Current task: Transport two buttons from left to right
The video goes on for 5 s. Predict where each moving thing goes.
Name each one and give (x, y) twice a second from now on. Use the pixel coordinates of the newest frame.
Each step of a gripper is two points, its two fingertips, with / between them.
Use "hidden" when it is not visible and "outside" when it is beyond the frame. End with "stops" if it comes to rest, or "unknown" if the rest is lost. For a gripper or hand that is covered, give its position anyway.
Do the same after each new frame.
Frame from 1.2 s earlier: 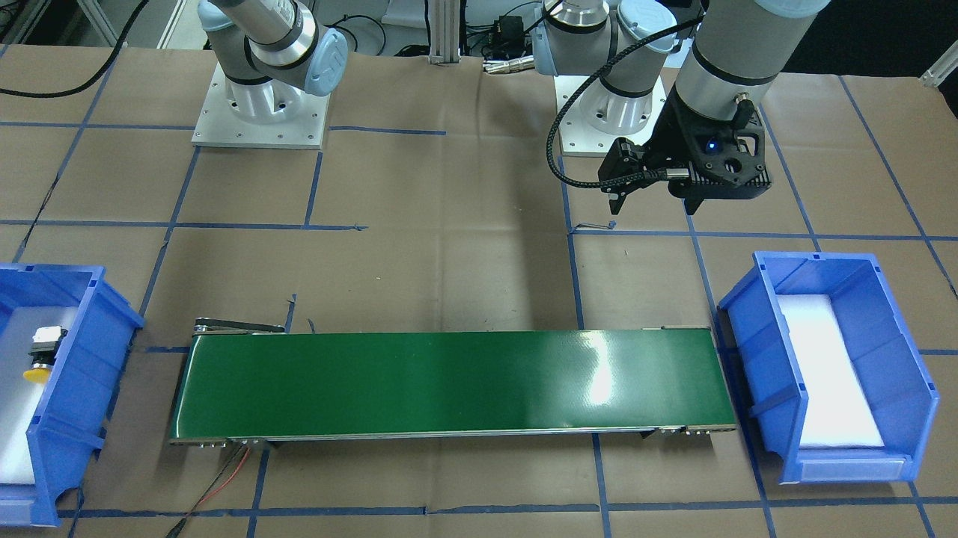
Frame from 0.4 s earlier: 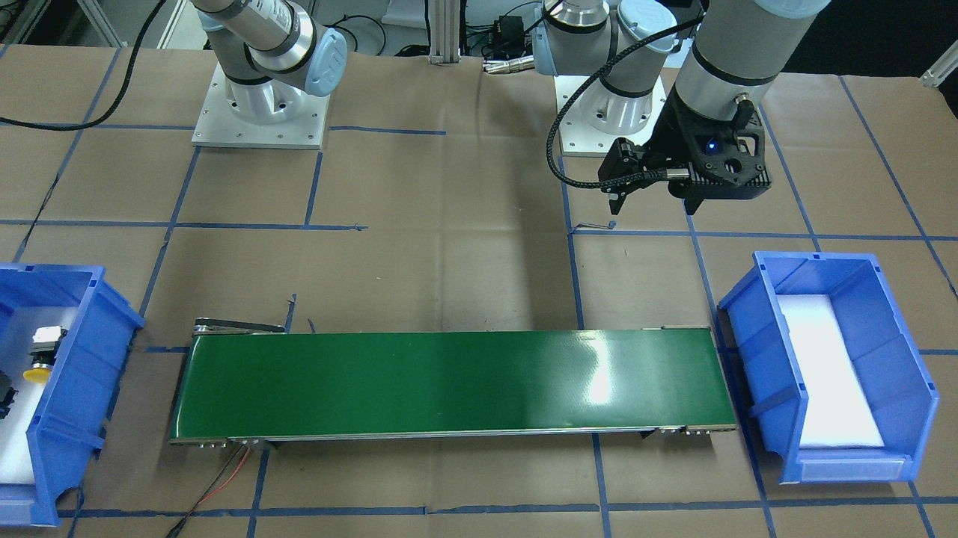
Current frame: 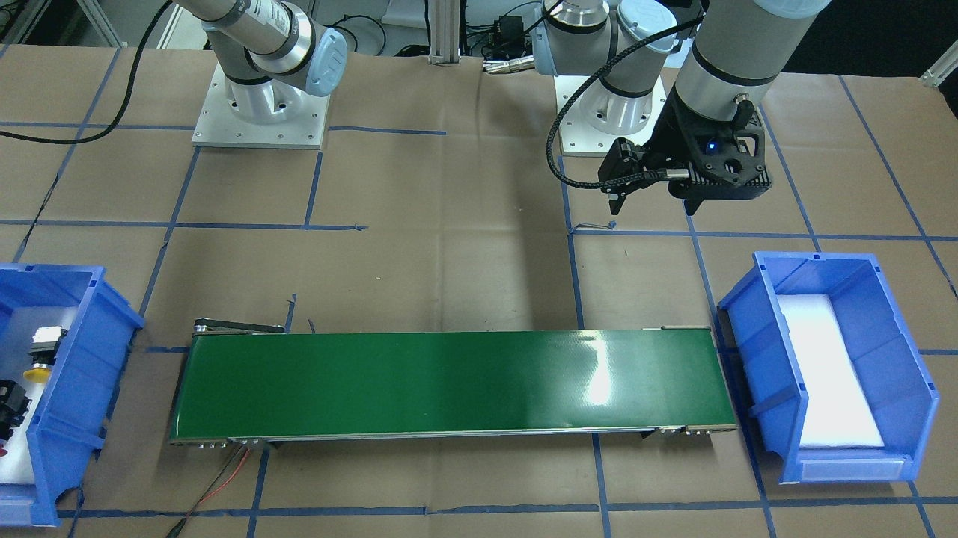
robot's right gripper: (15, 407)/outside (25, 411)/outside (34, 413)/outside outside (12, 313)/outside (184, 240)/(100, 240) (313, 203)/(234, 204) (292, 163)/(217, 162) (270, 158)/(195, 155) (284, 154)/(208, 154) (286, 156)/(210, 155)

